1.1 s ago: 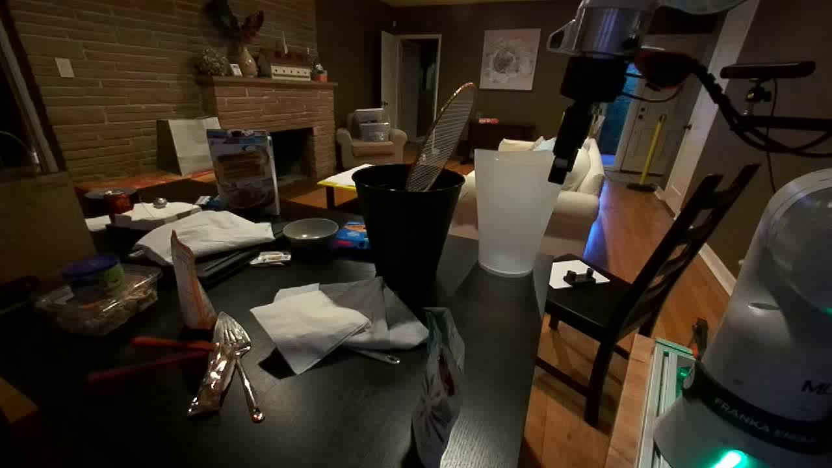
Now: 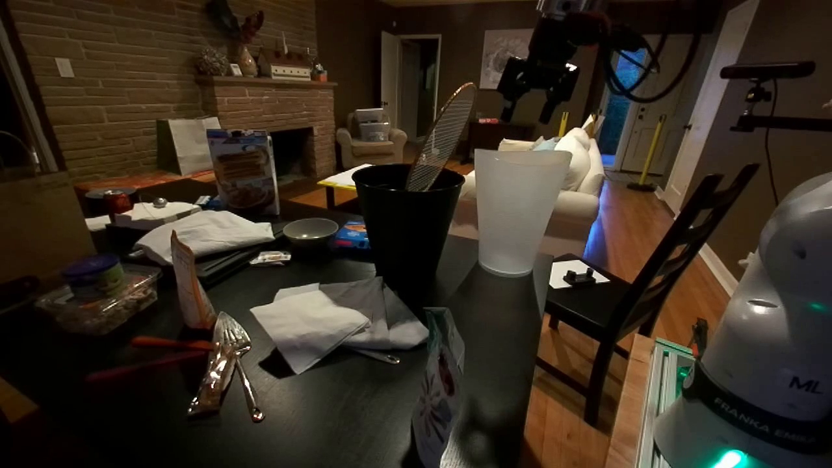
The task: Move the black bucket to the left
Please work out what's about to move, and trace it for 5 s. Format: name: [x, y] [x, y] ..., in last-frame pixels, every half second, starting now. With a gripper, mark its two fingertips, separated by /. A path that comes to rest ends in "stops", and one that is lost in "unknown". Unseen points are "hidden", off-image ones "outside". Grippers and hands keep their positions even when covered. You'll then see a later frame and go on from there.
black bucket: [408, 229] [408, 229] [408, 229] [408, 229] [408, 229] [407, 230] [400, 224] [391, 212] [364, 149] [325, 161] [283, 205]
orange badminton racket: [429, 166] [429, 166] [429, 166] [429, 166] [429, 166] [429, 166] [424, 163] [414, 156] [399, 87] [370, 78] [335, 96]
gripper: [542, 122]/[507, 121] [533, 152]/[495, 149] [519, 151]/[481, 143] [494, 168]/[460, 150] [483, 197]/[453, 175] [470, 214]/[445, 195] [451, 207]/[442, 200] [445, 200]/[444, 200] [436, 134]/[434, 133] [409, 89]/[406, 88] [394, 122]/[392, 121]

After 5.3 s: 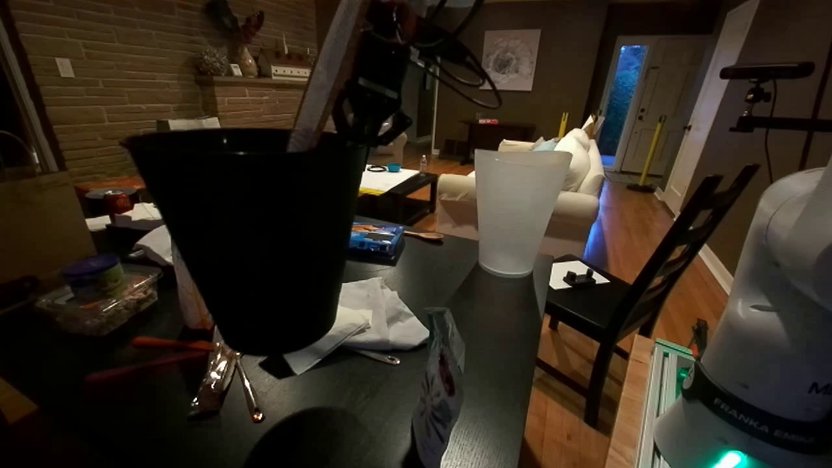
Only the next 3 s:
black bucket: [255, 234] [232, 296] [240, 327] [235, 339] stops
orange badminton racket: [312, 108] [289, 163] [291, 203] [295, 226] [298, 242] stops
gripper: [361, 170]/[358, 170] [330, 210]/[327, 210] [342, 232]/[339, 232] [331, 250]/[328, 250] [347, 255]/[329, 256] [374, 189]/[330, 185] unknown

